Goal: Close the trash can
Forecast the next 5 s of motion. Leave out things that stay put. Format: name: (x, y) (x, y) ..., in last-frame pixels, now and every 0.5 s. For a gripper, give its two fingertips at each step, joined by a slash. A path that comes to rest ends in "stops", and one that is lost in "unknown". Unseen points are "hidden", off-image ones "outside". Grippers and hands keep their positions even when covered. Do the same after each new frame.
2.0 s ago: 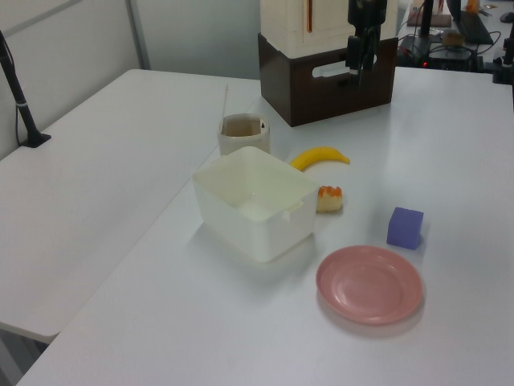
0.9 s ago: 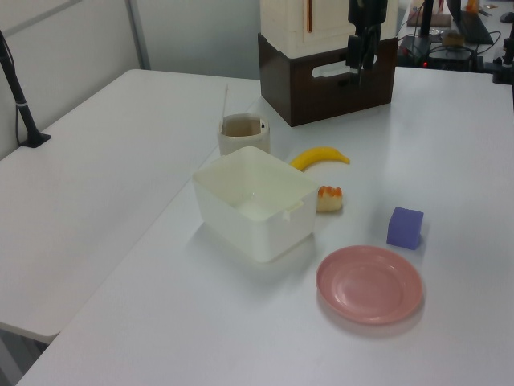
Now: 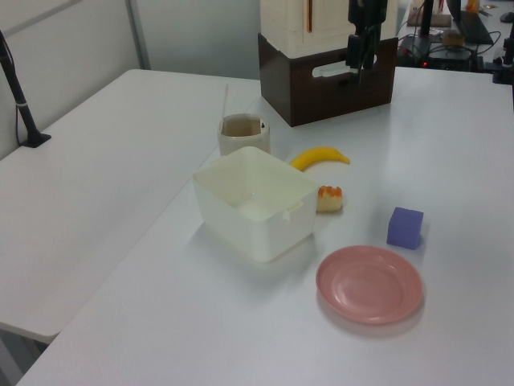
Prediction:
small beige lidded trash can: (243, 137) (243, 137) (243, 137) (243, 137) (233, 134) (230, 134) (225, 135) (219, 131) (219, 131) (219, 132) (218, 139)
gripper: (366, 69)/(354, 83) (337, 68)/(326, 78) (260, 59)/(258, 60) (229, 66)/(228, 66) (223, 87)/(223, 87) (222, 87)/(221, 88) (228, 93)/(227, 94) (230, 97)/(229, 98) (230, 97)/(230, 98) (229, 103)/(228, 104) (230, 113)/(229, 114)

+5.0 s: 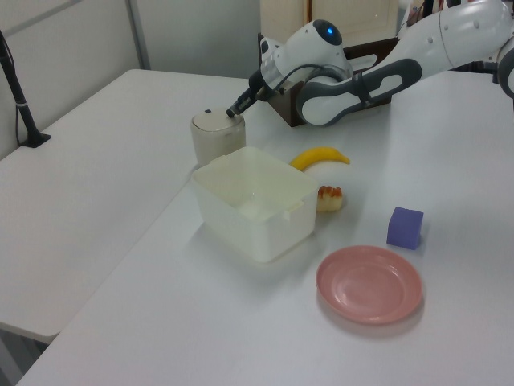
gripper: (230, 112)/(229, 113) (230, 116)/(229, 117) (229, 114)/(228, 115) (229, 112)/(228, 113) (227, 107)/(225, 108) (226, 115)/(225, 116) (226, 115)/(225, 116) (225, 112)/(223, 113) (220, 109)/(218, 109) (218, 112)/(217, 113) (218, 120)/(217, 120)

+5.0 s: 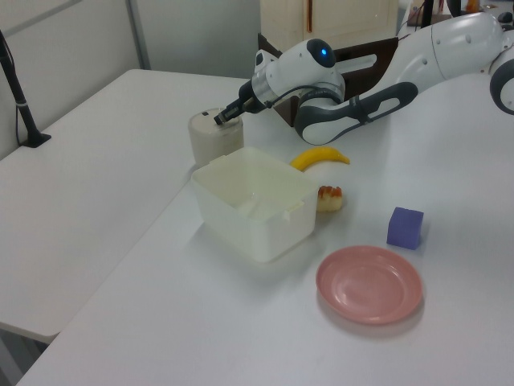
gripper: (218, 120)/(217, 120) (217, 117)/(216, 117) (215, 96)/(214, 97) (221, 93)/(219, 93) (226, 96)/(225, 96) (231, 102)/(230, 102) (249, 95)/(244, 97) (308, 86)/(296, 97) (352, 70)/(338, 85) (368, 66)/(355, 82) unknown

